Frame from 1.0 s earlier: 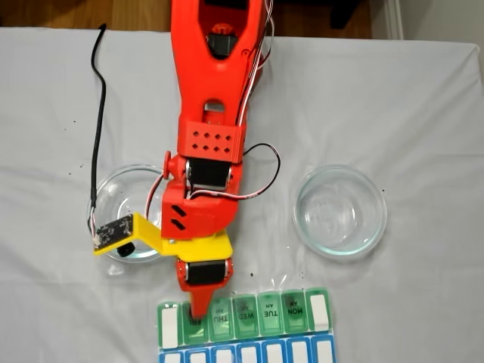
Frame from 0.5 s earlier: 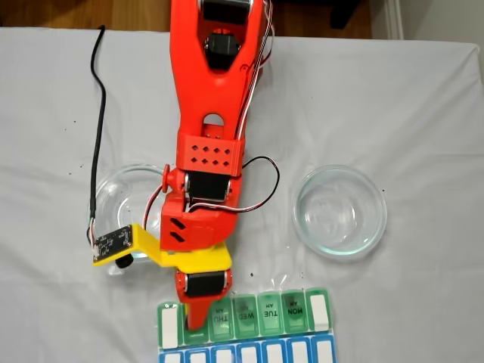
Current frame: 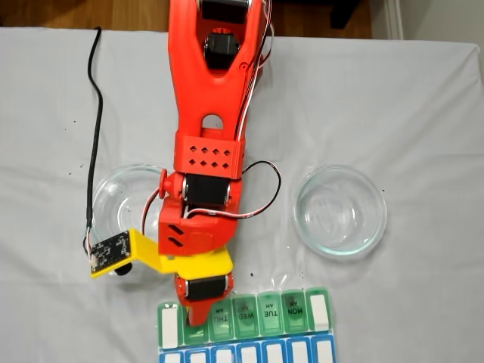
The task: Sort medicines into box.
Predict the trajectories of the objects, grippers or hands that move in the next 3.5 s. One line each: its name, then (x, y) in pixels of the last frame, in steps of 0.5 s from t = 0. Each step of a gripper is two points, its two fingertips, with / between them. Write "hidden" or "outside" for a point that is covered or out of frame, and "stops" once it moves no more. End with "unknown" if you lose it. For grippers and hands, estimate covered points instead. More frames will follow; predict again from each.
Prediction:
gripper: (203, 287)/(203, 287) (199, 266)/(199, 266) (199, 272)/(199, 272) (223, 235)/(223, 235) (231, 168)/(231, 168) (227, 160)/(227, 160) stops

